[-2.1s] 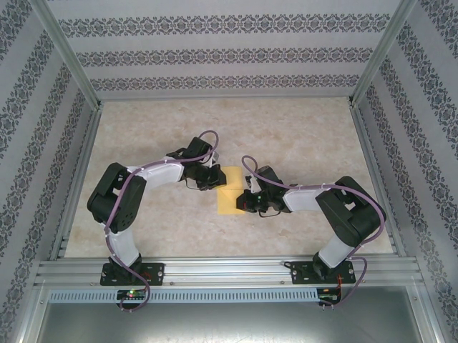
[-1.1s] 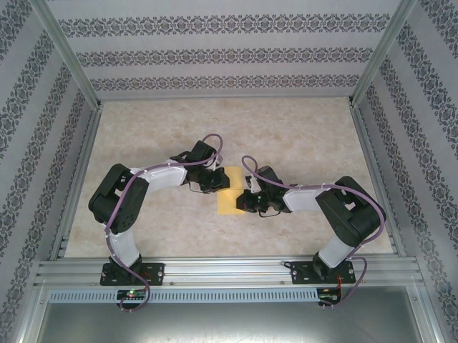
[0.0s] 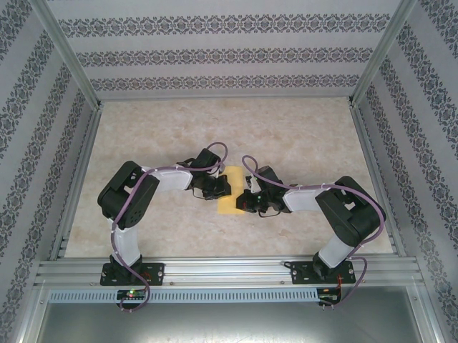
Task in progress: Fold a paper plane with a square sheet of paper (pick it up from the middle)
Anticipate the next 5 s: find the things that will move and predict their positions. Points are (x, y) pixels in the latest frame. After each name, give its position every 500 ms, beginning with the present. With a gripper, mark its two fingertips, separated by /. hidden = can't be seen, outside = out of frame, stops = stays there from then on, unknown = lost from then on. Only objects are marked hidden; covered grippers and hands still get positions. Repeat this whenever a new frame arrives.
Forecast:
robot's left gripper: (229, 195)/(230, 195) (228, 195)/(229, 194) (228, 194)/(229, 194) (228, 194)/(229, 194) (228, 194)/(229, 194) (228, 193)/(229, 193) (227, 193)/(229, 193) (226, 193)/(229, 192) (226, 194)/(228, 194) (225, 193)/(226, 193) (221, 190)/(222, 190)
robot's right gripper: (237, 207)/(237, 207) (237, 207)/(237, 207) (232, 205)/(232, 205) (237, 210)/(238, 211) (237, 205)/(238, 205) (229, 203)/(230, 204) stops

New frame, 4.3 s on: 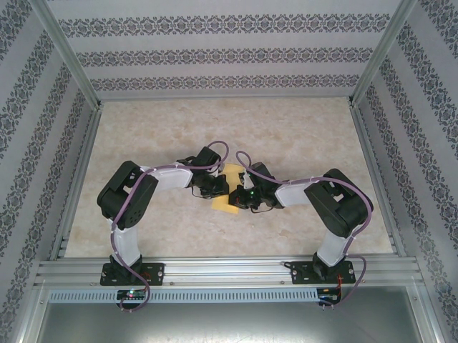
robot's left gripper: (226, 194)/(227, 194) (222, 192)/(224, 191) (218, 188)/(220, 188) (214, 185)/(216, 184) (220, 186)/(223, 186) (224, 191)/(226, 190) stops
robot's right gripper: (229, 203)/(229, 203) (228, 203)/(228, 203) (227, 203)/(227, 203) (226, 202)/(226, 202) (226, 202)/(226, 202) (226, 202)/(226, 202) (226, 202)/(226, 202) (229, 201)/(229, 201) (230, 203)/(230, 203) (228, 200)/(228, 200) (233, 211)/(234, 211)

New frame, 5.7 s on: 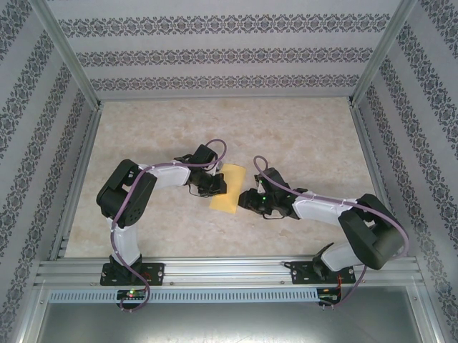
robot's right gripper: (239, 203)/(246, 206) (236, 200)/(243, 204) (234, 200)/(242, 204) (234, 200)/(241, 204) (234, 200)/(241, 205) (234, 200)/(241, 205) (234, 199)/(242, 204) (233, 200)/(241, 204) (233, 200)/(241, 204) (233, 200)/(240, 204) (229, 197)/(235, 200)

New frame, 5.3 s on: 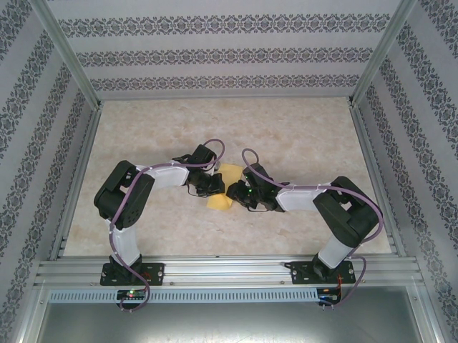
yellow folded paper sheet: (225, 187) (225, 187) (223, 186) (223, 186) (235, 180) (250, 172) (266, 164) (248, 191) (242, 190) stops
robot's left gripper: (222, 193)/(224, 193) (221, 193)/(223, 192) (221, 192)/(223, 191) (220, 191)/(222, 191) (219, 191)/(220, 191) (211, 175)/(213, 175) (186, 174)/(188, 173) (169, 177)/(172, 175) (191, 178)/(196, 176) (220, 172)/(225, 171) (230, 174)/(234, 173)
robot's right gripper: (228, 194)/(233, 197) (231, 195)/(238, 199) (225, 193)/(231, 197) (227, 194)/(230, 196) (224, 194)/(227, 195) (243, 174)/(244, 174) (267, 174)/(268, 174) (223, 201)/(236, 196) (232, 200)/(235, 200) (226, 195)/(230, 197) (252, 199)/(261, 203)

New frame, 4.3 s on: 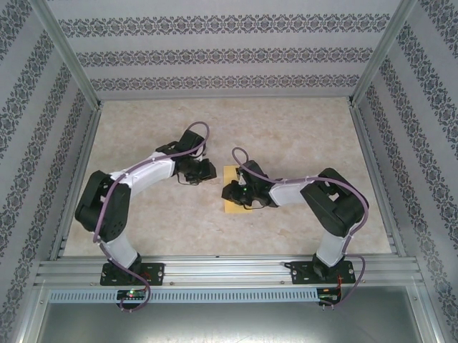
robot's left gripper: (210, 178)/(214, 177) (229, 174)/(233, 173) (230, 174)/(233, 174) (228, 177)/(231, 176) (229, 178)/(232, 177) (224, 177)/(230, 177) (219, 185)/(228, 187) (231, 204)/(241, 212) (228, 204)/(239, 214) (214, 192)/(229, 200) (212, 190)/(226, 197)
robot's right gripper: (223, 196)/(226, 197) (241, 192)/(248, 195) (251, 199)/(260, 205) (244, 196)/(252, 201) (241, 189)/(246, 193) (242, 190)/(242, 190) (240, 190)/(242, 192) (239, 185)/(242, 188) (237, 188)/(238, 189) (238, 193)/(238, 193) (237, 187)/(241, 191)

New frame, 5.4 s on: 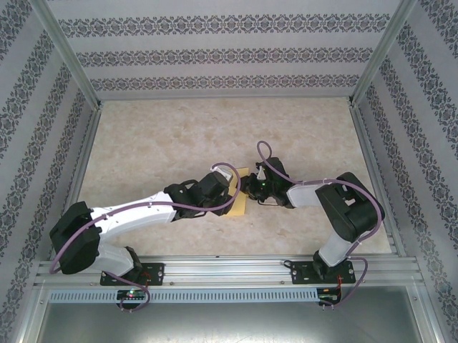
robot's left gripper: (214, 192)/(229, 200) (217, 198)/(231, 207) (222, 202)/(236, 213) (229, 209)/(241, 224) (234, 210)/(240, 218) (237, 209)/(237, 210) (232, 206)/(232, 206) (231, 205)/(232, 205) (227, 204)/(228, 205) stops
robot's right gripper: (236, 187)/(239, 189) (236, 190)/(239, 192) (236, 189)/(238, 191) (236, 190)/(236, 191) (235, 190)/(237, 191) (239, 188)/(242, 191) (245, 178)/(249, 181) (237, 182)/(240, 184) stops

